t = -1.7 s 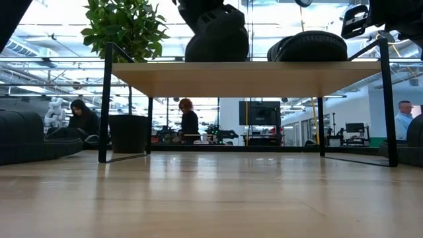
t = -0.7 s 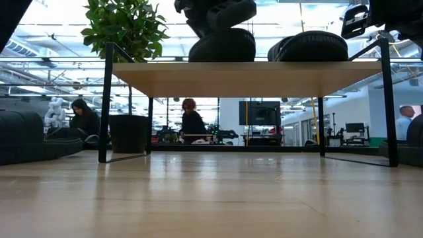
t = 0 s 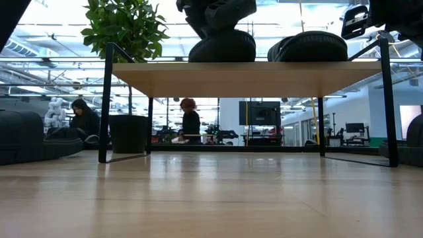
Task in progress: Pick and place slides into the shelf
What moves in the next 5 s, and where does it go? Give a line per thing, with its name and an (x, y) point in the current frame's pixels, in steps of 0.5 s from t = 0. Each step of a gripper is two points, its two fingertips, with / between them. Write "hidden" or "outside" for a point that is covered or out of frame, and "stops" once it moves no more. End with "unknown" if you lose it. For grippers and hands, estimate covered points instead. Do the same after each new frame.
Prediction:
robot's left gripper: (217, 56)/(226, 63) (217, 39)/(223, 45) (218, 20)/(224, 23) (198, 28)/(199, 30) outside outside outside (138, 22)/(138, 22) (113, 61)/(113, 61) (114, 65)/(114, 65) (115, 66)/(115, 66)

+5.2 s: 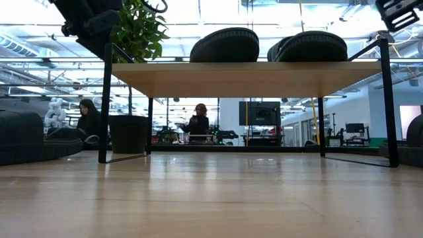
black slide sandal: (307, 48) (307, 48) (307, 48) (305, 50) (302, 52) stops
robot's left gripper: (115, 66)/(115, 66) (116, 64)/(116, 64) (116, 64)/(116, 64) (118, 63)/(118, 63) (118, 63)/(118, 63) (118, 63)/(118, 63) (109, 34)/(109, 34) (105, 36)/(105, 36) (107, 28)/(107, 28) stops
robot's right gripper: outside outside (388, 46)/(388, 46) (369, 58)/(369, 58) (366, 59)/(366, 59) (365, 44)/(365, 44) outside outside outside outside outside

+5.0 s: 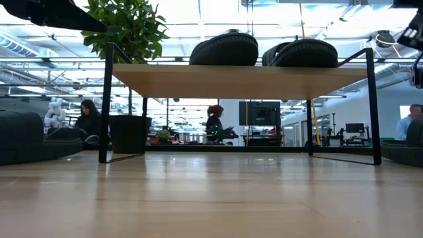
robot's left gripper: (107, 29)/(107, 29) (107, 29)/(107, 29) (106, 29)/(106, 29) (106, 29)/(106, 29) (105, 29)/(105, 29) (105, 29)/(105, 29) (105, 30)/(105, 30) (104, 35)/(104, 35) (101, 42)/(100, 42) stops
robot's right gripper: outside outside/(422, 61) outside outside outside outside outside outside outside outside outside

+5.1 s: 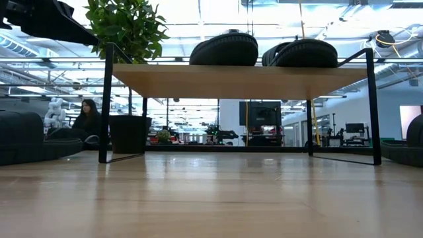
black slide sandal: (418, 145) (418, 145) (410, 143) (412, 144) (416, 144) (416, 144) (416, 144) (416, 145) (415, 145) (404, 137) (385, 124)
robot's left gripper: (100, 43)/(99, 43) (100, 43)/(99, 43) (97, 55)/(97, 55) (97, 59)/(96, 59) (99, 54)/(98, 54) stops

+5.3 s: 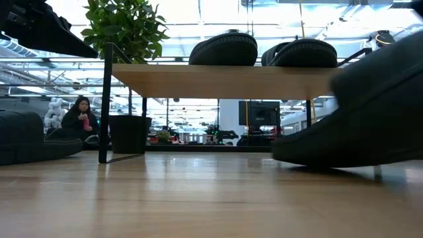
black slide sandal: (224, 51) (224, 52) (223, 52) (223, 52) (223, 52) (223, 52) (223, 52) (223, 52) (223, 52) (223, 52) (213, 50)
black slide sandal: (300, 54) (296, 56) (293, 58) (293, 58) (293, 58) (293, 58) (293, 58) (293, 58) (293, 58) (293, 58) (288, 54)
black slide sandal: (374, 116) (340, 131) (324, 141) (334, 145) stops
wooden shelf with black metal frame: (235, 87) (233, 88) (232, 89) (232, 89) (232, 89) (232, 89) (232, 89) (232, 89) (232, 89) (232, 89) (225, 87)
robot's left gripper: (98, 55)/(97, 55) (98, 55)/(97, 55) (97, 56)/(96, 56) (97, 56)/(96, 56) (96, 56)/(95, 56) (98, 55)/(97, 55) (98, 55)/(97, 55) (98, 55)/(97, 55) (102, 53)/(102, 53) (118, 70)/(118, 70) (119, 69)/(119, 69)
robot's right gripper: (410, 96)/(410, 96) (315, 128)/(315, 128) (314, 153)/(312, 149) (340, 120)/(323, 115) (345, 2)/(332, 10) (342, 1)/(342, 1) (347, 26)/(347, 26) (343, 50)/(343, 50) (349, 79)/(349, 79) (343, 77)/(343, 77) (341, 68)/(341, 68)

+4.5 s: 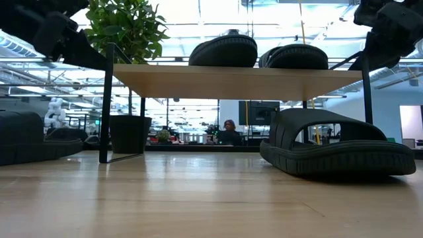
black slide sandal: (223, 52) (213, 50) stops
black slide sandal: (336, 145) (336, 145) (336, 145) (336, 145) (336, 145) (336, 145) (336, 145) (336, 145) (327, 145) (313, 145) (305, 145)
robot's left gripper: (118, 70)/(118, 70) (119, 69)/(119, 69) (115, 68)/(116, 69) (107, 64)/(107, 64) (98, 58)/(97, 59) stops
robot's right gripper: (343, 77)/(343, 77) (341, 68)/(341, 68) (350, 79)/(350, 79) (378, 81)/(378, 81) (411, 45)/(411, 45) outside outside outside (402, 171)/(402, 171) (326, 170)/(326, 170) (308, 167)/(308, 167)

